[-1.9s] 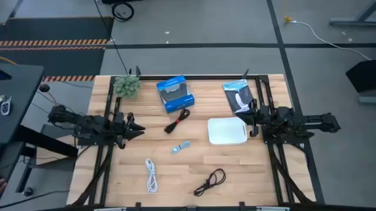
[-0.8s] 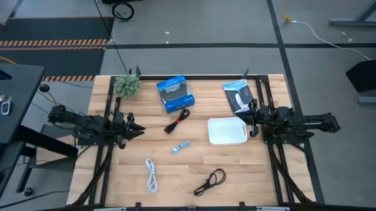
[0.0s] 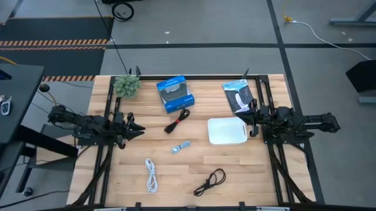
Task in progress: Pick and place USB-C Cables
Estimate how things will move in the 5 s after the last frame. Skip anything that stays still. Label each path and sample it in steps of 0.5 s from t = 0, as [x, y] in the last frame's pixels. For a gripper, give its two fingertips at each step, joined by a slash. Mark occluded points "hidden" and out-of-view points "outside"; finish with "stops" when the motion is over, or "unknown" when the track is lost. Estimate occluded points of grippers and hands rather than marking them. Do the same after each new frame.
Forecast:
small pale blue cable: [180, 147] [180, 147] [180, 147] [180, 147] [180, 147] [180, 147] [180, 147] [180, 147] [180, 147] [182, 146] [188, 141]
robot's right gripper: [235, 114]/[235, 113] [236, 113]/[236, 113] [244, 110]/[244, 110] [232, 133]/[232, 133] [217, 143]/[217, 143] [203, 146]/[202, 144] [188, 148]/[187, 143] [181, 149]/[180, 145] [181, 149]/[180, 145] [184, 146]/[183, 144] [190, 139]/[190, 138]

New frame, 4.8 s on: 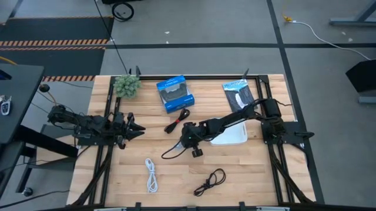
small pale blue cable: [183, 145] [196, 135] [206, 130] [217, 126] [228, 122] [230, 124] [230, 128] [228, 132] [225, 135] stops
robot's right gripper: [186, 143]/[186, 143] [198, 134]/[198, 133] [214, 130]/[214, 129] [225, 123]/[225, 122] [232, 121]/[232, 120] [232, 126]/[232, 125] [232, 131]/[232, 130] [230, 134]/[230, 133] [227, 136]/[227, 136] stops

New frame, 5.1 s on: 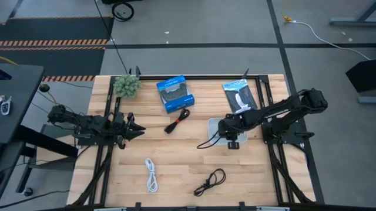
robot's right gripper: [226, 137]/[225, 134] [227, 135]/[226, 131] [226, 135]/[225, 130] [229, 130]/[228, 125] [227, 140]/[226, 136] [224, 164]/[222, 160] [216, 180]/[214, 175] [211, 193]/[206, 184] [211, 190]/[206, 182] [210, 189]/[207, 184] [211, 184]/[208, 180]

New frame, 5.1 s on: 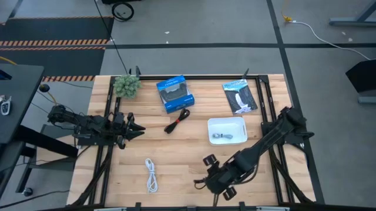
loosely bundled black cable: [211, 179] [224, 164] [231, 142] [230, 139] [229, 136] [228, 132] stops
robot's right gripper: [212, 183]/[209, 178] [225, 169]/[223, 164] [232, 146]/[231, 141] [231, 139]/[230, 134] [229, 135]/[228, 130] [227, 134]/[226, 130] [224, 136]/[223, 132] [225, 138]/[224, 132] [226, 137]/[224, 129] [220, 136]/[219, 124] [207, 134]/[205, 124]

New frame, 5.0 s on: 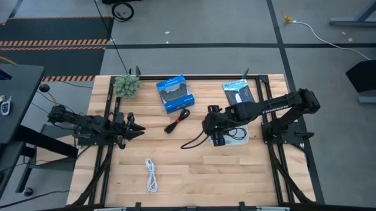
robot's left gripper: [145, 129]/[144, 133] [145, 129]/[144, 133] [145, 128]/[144, 132] [141, 125]/[139, 128] [146, 114]/[146, 117] [153, 117]/[155, 120] [162, 118]/[164, 120] [172, 118]/[174, 122] [177, 117]/[181, 123] [176, 121]/[179, 126] [176, 121]/[177, 123]
robot's right gripper: [207, 134]/[205, 124] [187, 126]/[186, 114] [208, 121]/[208, 108] [219, 121]/[219, 109] [220, 113]/[222, 100] [217, 106]/[220, 94] [218, 104]/[221, 92] [220, 102]/[224, 90] stops

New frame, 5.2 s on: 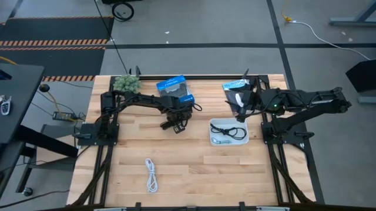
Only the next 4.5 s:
black cable with red tie: [176, 120] [183, 114] [204, 104] [210, 103] [210, 102] [210, 100] [218, 99] [225, 98] [233, 97] [233, 97]
robot's left gripper: [176, 121]/[177, 122] [181, 114]/[182, 116] [203, 105]/[204, 107] [208, 103]/[208, 106] [207, 101]/[208, 104] [210, 99]/[211, 102] [226, 87]/[227, 90] [231, 90]/[231, 94] [232, 94]/[232, 98] [232, 94]/[231, 98]
robot's right gripper: [225, 101]/[229, 90] [233, 96]/[238, 86] [238, 93]/[243, 83] [232, 99]/[236, 88] [220, 103]/[225, 90] [224, 98]/[230, 85] [235, 100]/[240, 87] [230, 102]/[235, 88] [225, 102]/[230, 88] [228, 103]/[232, 91]

